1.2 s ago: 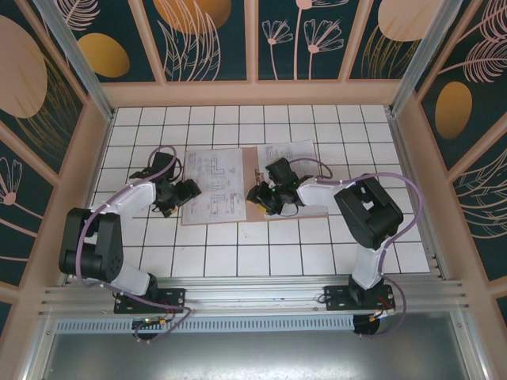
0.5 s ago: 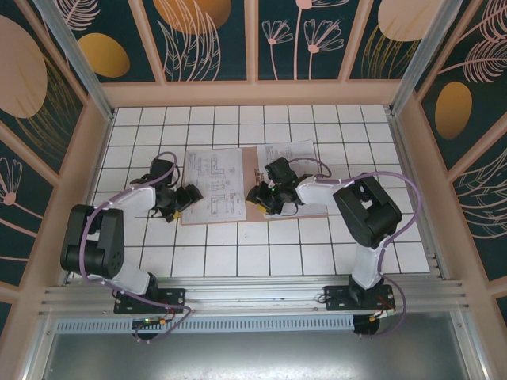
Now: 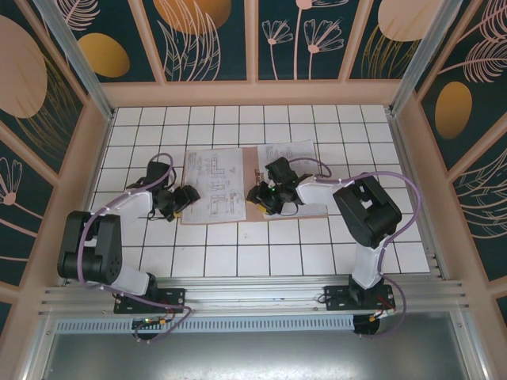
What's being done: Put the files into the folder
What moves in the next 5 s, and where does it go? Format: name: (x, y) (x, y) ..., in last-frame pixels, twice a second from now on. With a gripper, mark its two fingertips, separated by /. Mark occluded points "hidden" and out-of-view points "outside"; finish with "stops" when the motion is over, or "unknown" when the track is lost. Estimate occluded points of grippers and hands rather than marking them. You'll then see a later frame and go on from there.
pink folder: (253, 184) (254, 182) (253, 180) (245, 175) (232, 167) (225, 161) (236, 161) (239, 162) stops
printed white paper sheets: (291, 180) (292, 180) (290, 180) (278, 175) (259, 168) (244, 162) (242, 162) (242, 162) hidden hidden hidden
robot's left gripper: (182, 211)/(197, 200) (186, 199)/(196, 191) (195, 193)/(195, 192) (184, 188)/(184, 187) (172, 173)/(172, 173) (179, 160)/(179, 160) (217, 158)/(223, 155) (257, 172)/(269, 164) (251, 170)/(270, 158) (202, 161)/(227, 152) (159, 185)/(188, 174)
robot's right gripper: (249, 203)/(258, 209) (249, 202)/(258, 209) (248, 202)/(257, 208) (262, 179)/(274, 190) (285, 186)/(293, 196) (275, 191)/(278, 194) (274, 191)/(277, 195) (274, 191)/(278, 195) (284, 183)/(293, 191) (323, 150)/(345, 166) (353, 189)/(381, 200)

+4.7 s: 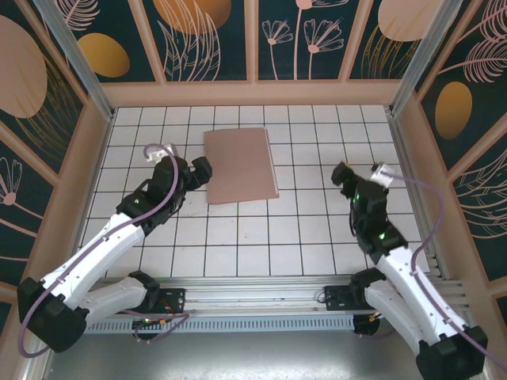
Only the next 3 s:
robot's left gripper: (176, 174)/(203, 162) (154, 188)/(183, 177) (153, 188)/(183, 178) (143, 181)/(173, 172) (136, 187)/(165, 181) (132, 182)/(160, 175) (128, 177)/(156, 169)
robot's right gripper: (345, 164)/(370, 179) (357, 189)/(384, 201) (355, 177)/(381, 186) (352, 171)/(378, 179) stops

